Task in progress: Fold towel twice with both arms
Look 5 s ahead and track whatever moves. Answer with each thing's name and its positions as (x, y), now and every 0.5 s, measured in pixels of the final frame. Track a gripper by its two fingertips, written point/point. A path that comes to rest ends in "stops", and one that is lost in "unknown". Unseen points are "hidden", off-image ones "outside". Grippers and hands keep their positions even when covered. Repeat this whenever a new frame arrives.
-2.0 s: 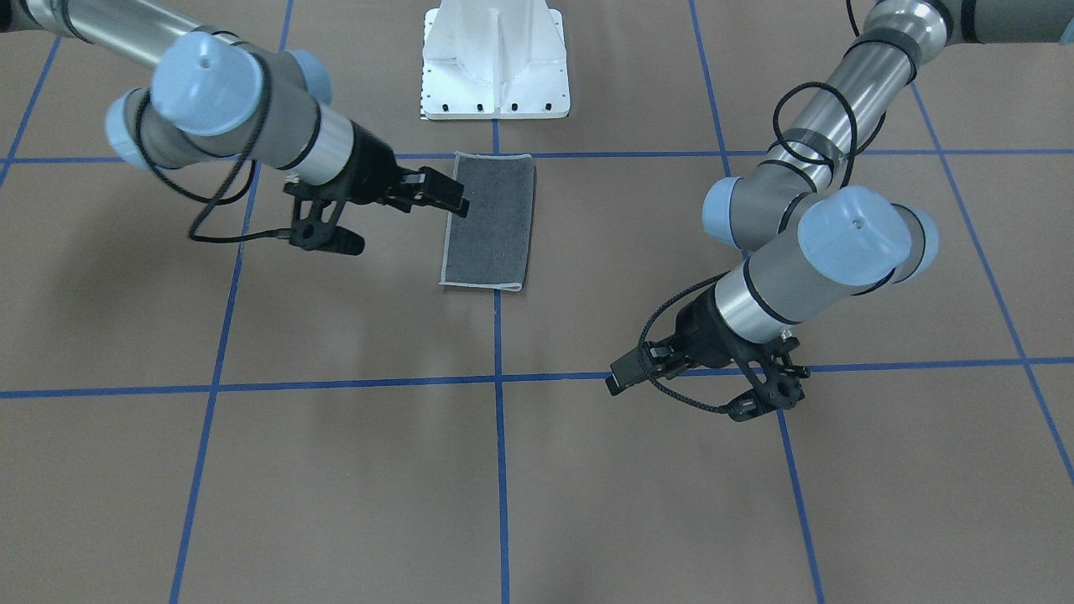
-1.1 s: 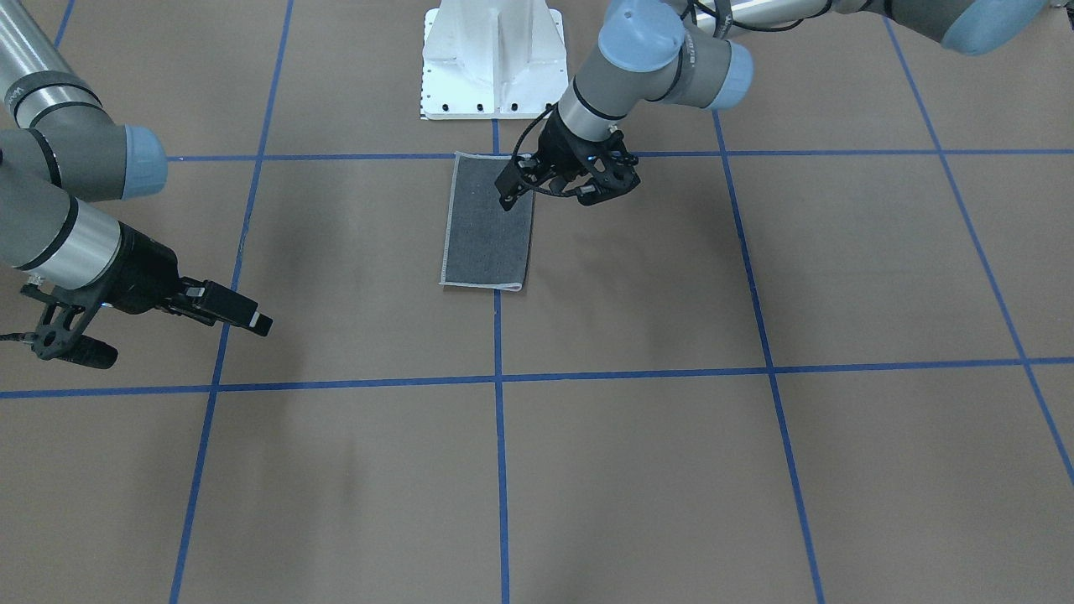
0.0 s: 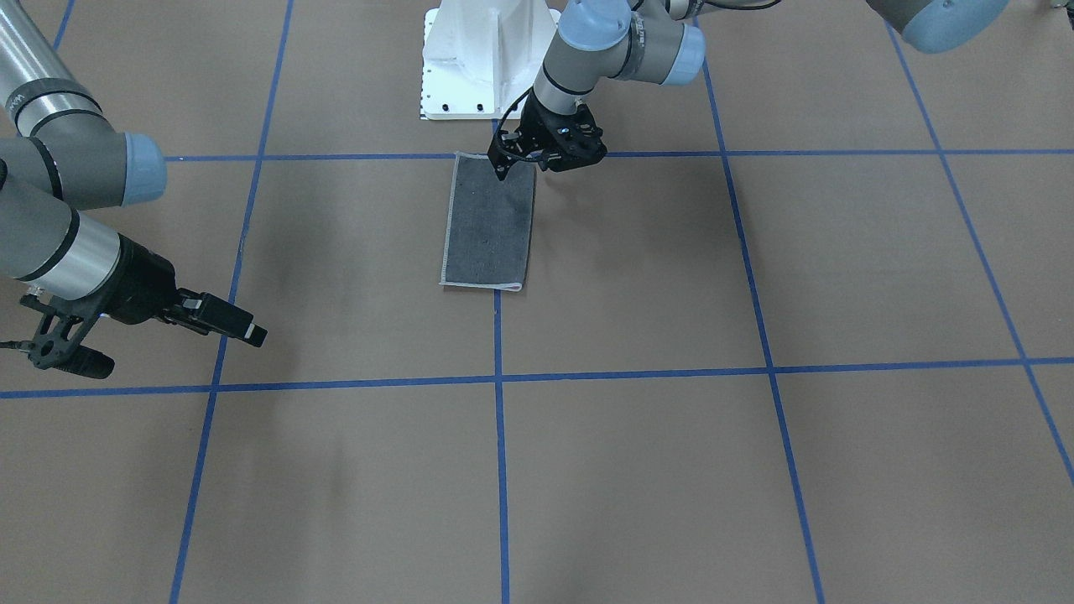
grey and pink towel: (488, 221) (488, 221) (488, 221) (488, 221) (488, 221) (488, 221) (487, 218) (487, 219) (489, 227) (490, 249) (493, 261)
robot's left gripper: (537, 169)/(497, 178) (530, 170)/(500, 176) (533, 171)/(503, 177) (528, 172)/(506, 176) (531, 173)/(512, 177) (519, 170)/(518, 170) (510, 159)/(510, 159) (504, 162)/(503, 162) (483, 187)/(483, 187) (493, 240)/(492, 240) (507, 268)/(506, 268)

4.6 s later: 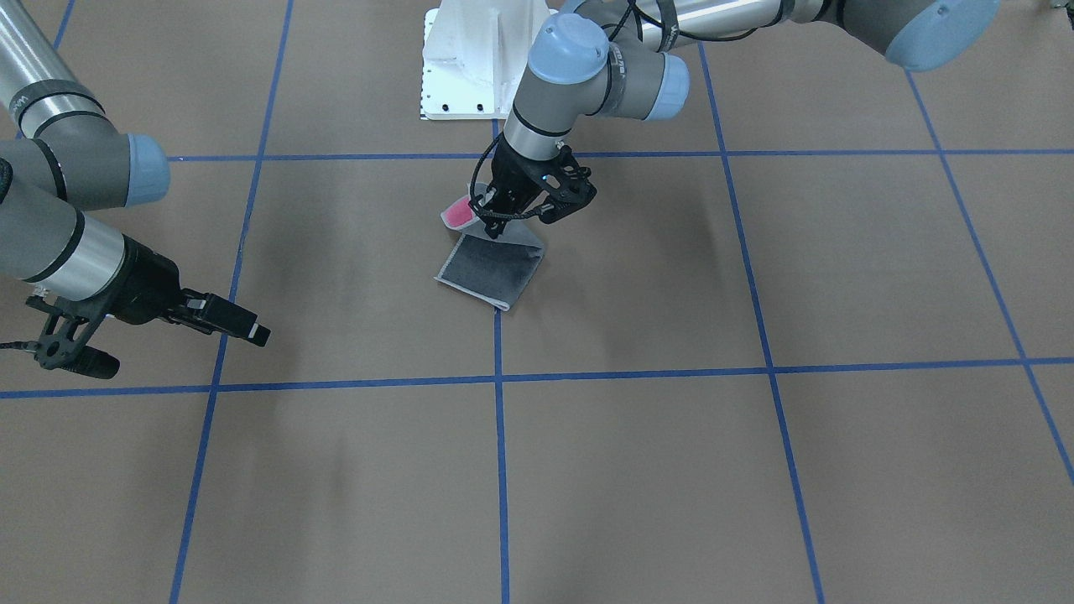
grey and pink towel: (490, 253) (494, 263) (497, 273) (497, 281) (498, 290) (497, 298) (492, 306) stops
robot's left gripper: (497, 248)/(497, 248) (506, 273)/(506, 273) (512, 292)/(511, 292) (509, 297)/(508, 298) (499, 304)/(499, 304) (487, 320)/(487, 321) (477, 338)/(476, 338) (487, 339)/(475, 363) (522, 367)/(509, 411) (602, 392)/(592, 442) (709, 401)/(696, 447)
robot's right gripper: (267, 340)/(218, 330) (270, 340)/(220, 330) (270, 340)/(221, 330) (269, 341)/(219, 330) (266, 341)/(217, 331) (266, 342)/(216, 331) (265, 342)/(216, 331) (266, 342)/(217, 331) (276, 336)/(226, 327) (340, 301)/(291, 292) (448, 269)/(402, 256)

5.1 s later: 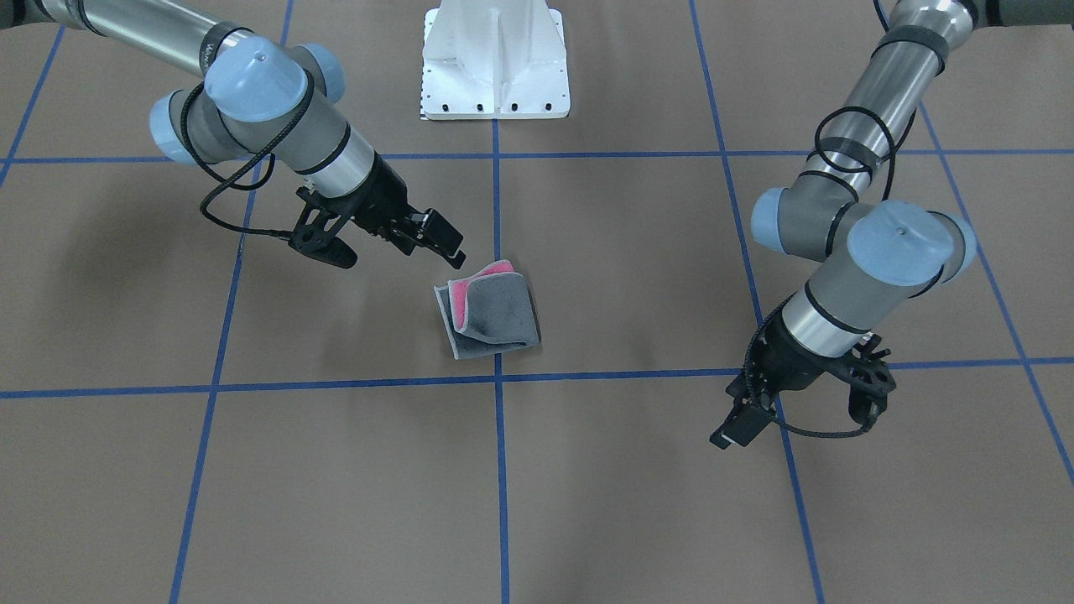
robot's left gripper: (732, 398)/(717, 443) (764, 395)/(747, 437) stops
robot's right gripper: (463, 266)/(417, 254) (492, 275)/(447, 263) (493, 280)/(451, 269) (497, 287)/(465, 278) (492, 288)/(463, 280) (489, 288)/(465, 281) (487, 288)/(465, 281) (477, 286)/(473, 284) (477, 283)/(477, 283) (472, 282)/(471, 282) (477, 286)/(460, 281)

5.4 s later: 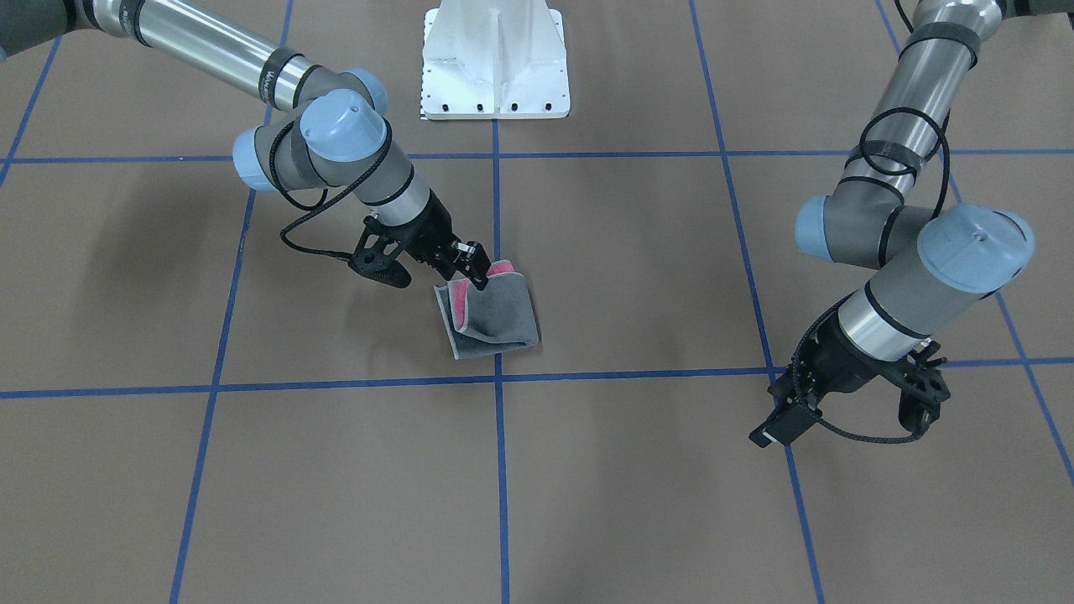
grey and pink towel: (488, 312) (488, 312) (488, 312) (488, 312) (484, 311) (463, 308) (451, 309) (443, 311) stops
robot's left gripper: (771, 398)/(755, 441) (772, 398)/(756, 441) (775, 400)/(759, 443) (777, 400)/(761, 444) (778, 401)/(762, 444) (777, 401)/(761, 444) (775, 401)/(759, 445) (789, 405)/(771, 447) (908, 412)/(872, 432) outside/(1018, 416) outside
robot's right gripper: (483, 288)/(453, 279) (485, 288)/(458, 279) (487, 288)/(462, 281) (478, 285)/(477, 285) (472, 285)/(471, 285) (436, 287)/(435, 286) (413, 292)/(412, 292) (381, 319)/(346, 311) (245, 357)/(193, 349) (17, 386)/outside outside

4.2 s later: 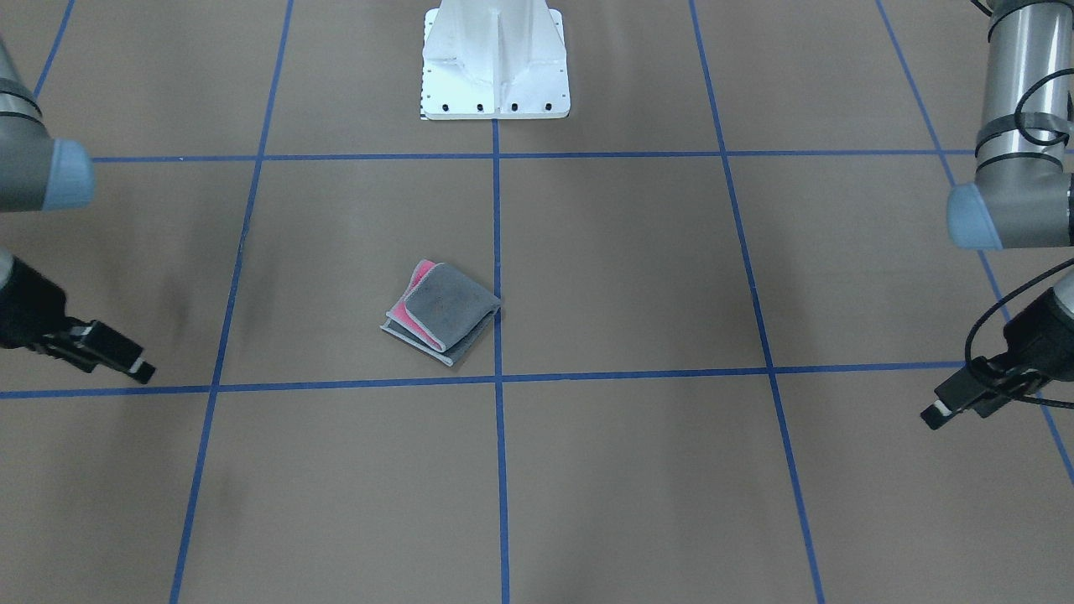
robot's left gripper: (968, 413)/(922, 423) outside outside outside outside outside stops
robot's right gripper: (158, 376)/(105, 366) outside outside outside outside outside outside outside outside stops

